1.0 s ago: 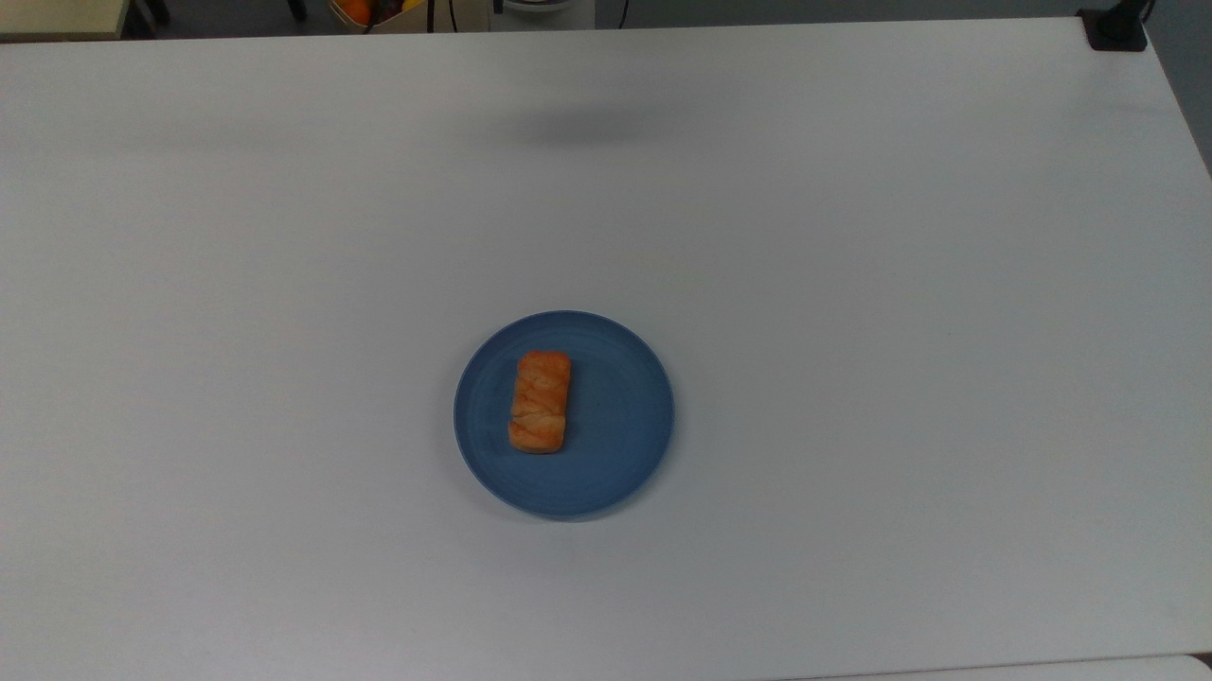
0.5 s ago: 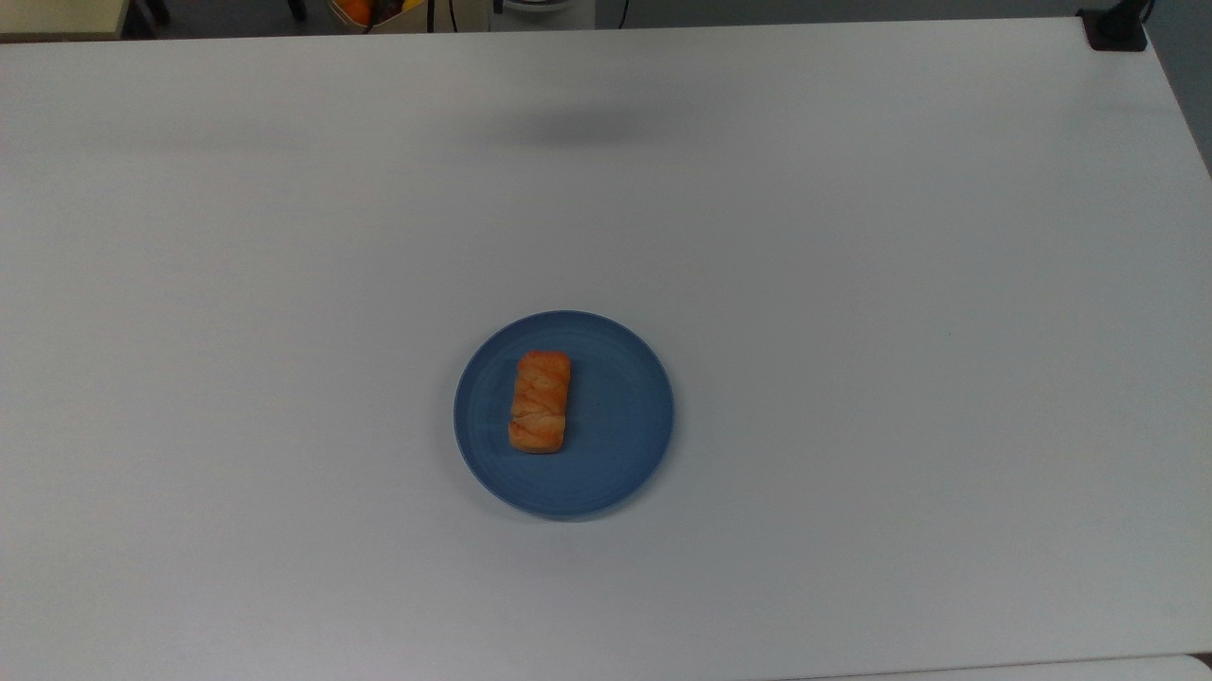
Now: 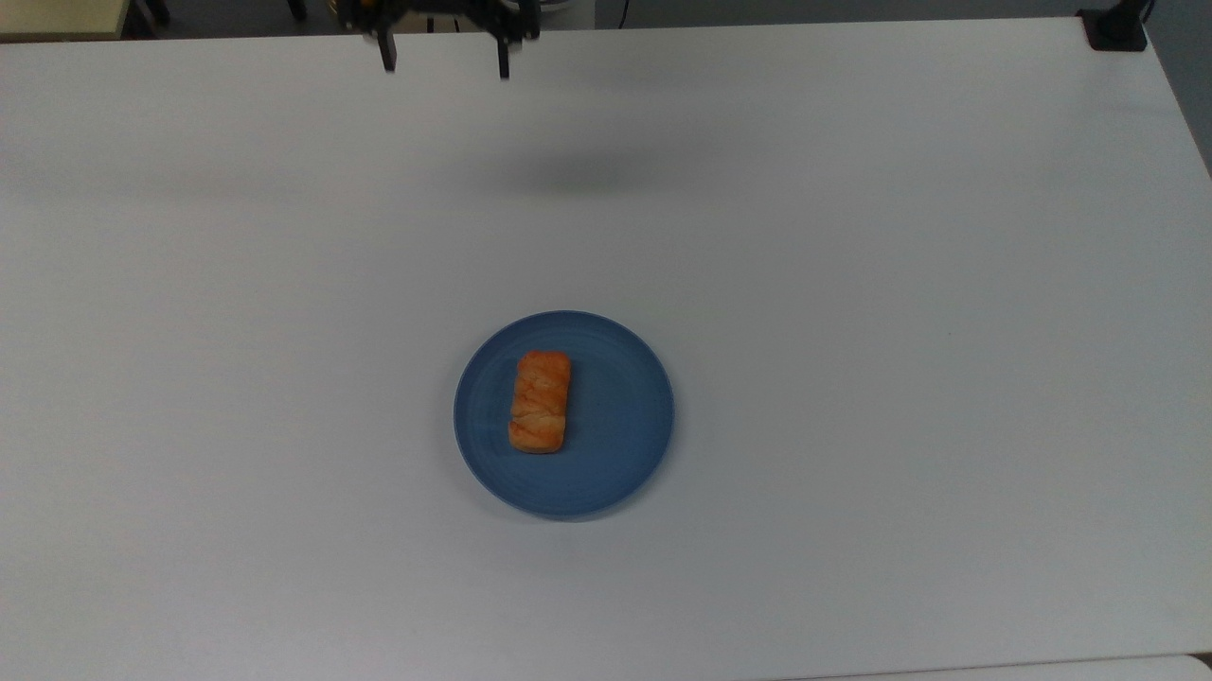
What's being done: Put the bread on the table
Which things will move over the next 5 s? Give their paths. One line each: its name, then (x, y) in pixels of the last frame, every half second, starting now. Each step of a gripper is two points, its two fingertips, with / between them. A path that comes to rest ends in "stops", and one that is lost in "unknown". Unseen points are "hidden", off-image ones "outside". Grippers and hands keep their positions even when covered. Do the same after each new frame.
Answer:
bread pastry: (540, 401) (540, 401) (540, 401) (540, 401) (540, 402) (540, 404) (532, 380) (513, 328) (452, 218) (406, 146) (360, 136)
gripper: (395, 68)/(499, 75) (452, 215)/(549, 230) (486, 336)/(578, 350) (491, 394)/(578, 404) (502, 402)/(571, 411) (524, 411)/(550, 416) (528, 395)/(553, 399) (502, 345)/(528, 346) (438, 226)/(464, 226) (393, 144)/(416, 144) (346, 141)/(369, 141)

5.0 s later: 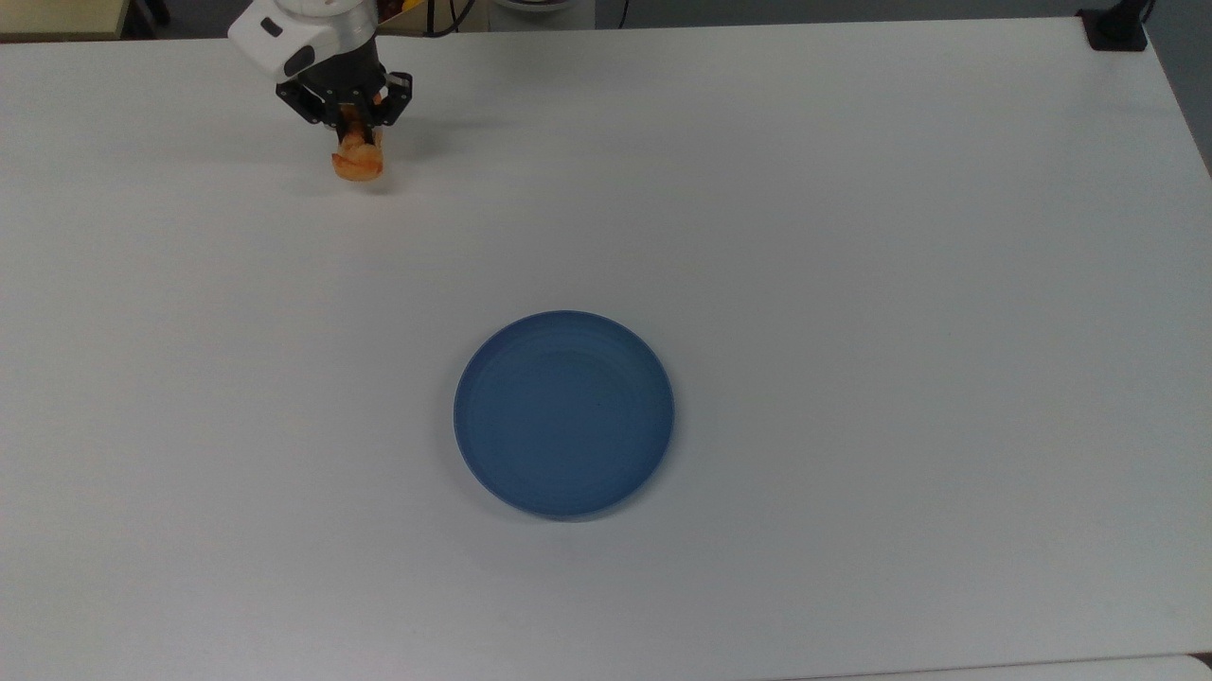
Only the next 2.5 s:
gripper: (346, 141)/(369, 141) (334, 154)/(367, 155) (305, 137)/(382, 139) (280, 107)/(369, 109) (368, 69)/(469, 75) (397, 23)/(505, 30)

